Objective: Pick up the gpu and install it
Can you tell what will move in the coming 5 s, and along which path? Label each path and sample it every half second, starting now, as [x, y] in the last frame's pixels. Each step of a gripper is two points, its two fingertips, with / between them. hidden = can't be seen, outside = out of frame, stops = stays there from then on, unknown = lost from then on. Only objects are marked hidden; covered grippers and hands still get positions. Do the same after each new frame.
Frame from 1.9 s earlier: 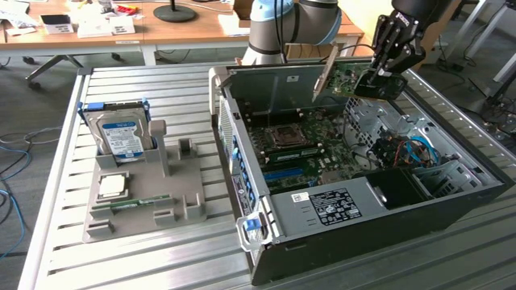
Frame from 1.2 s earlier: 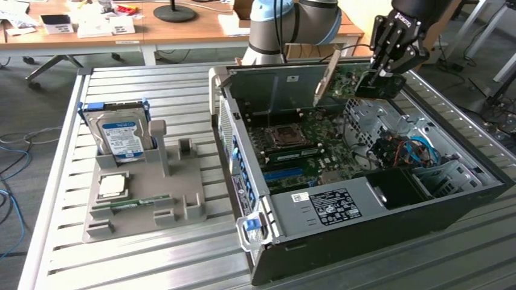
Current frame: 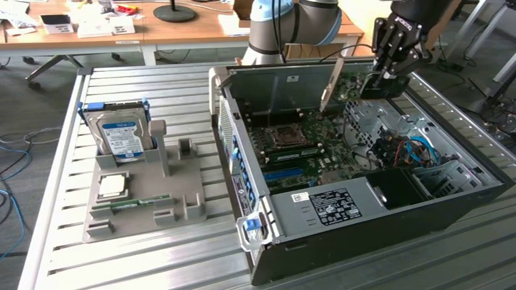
green graphics card: [365, 82] [365, 83] [362, 85] [359, 86] [357, 87] [355, 88] [354, 88] [353, 89] [351, 90] stops
gripper: [375, 80]/[379, 85] [375, 80]/[379, 86] [372, 81]/[376, 87] [368, 82]/[373, 88] [367, 83]/[371, 89] [366, 84]/[370, 90] [365, 85]/[369, 91] [364, 86]/[369, 92] [363, 86]/[367, 92] [360, 86]/[364, 92] [359, 87]/[363, 93]

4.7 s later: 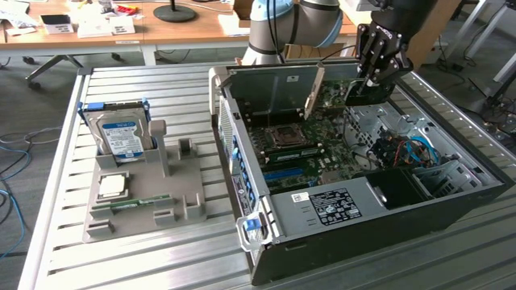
green graphics card: [348, 91] [348, 91] [349, 91] [349, 92] [346, 95] [343, 97] [339, 100] [336, 103] [335, 105] stops
gripper: [359, 87]/[363, 93] [359, 87]/[363, 93] [359, 87]/[363, 93] [360, 87]/[364, 93] [358, 90]/[362, 96] [354, 93]/[358, 99] [349, 96]/[353, 102] [346, 100]/[350, 106] [346, 100]/[350, 107] stops

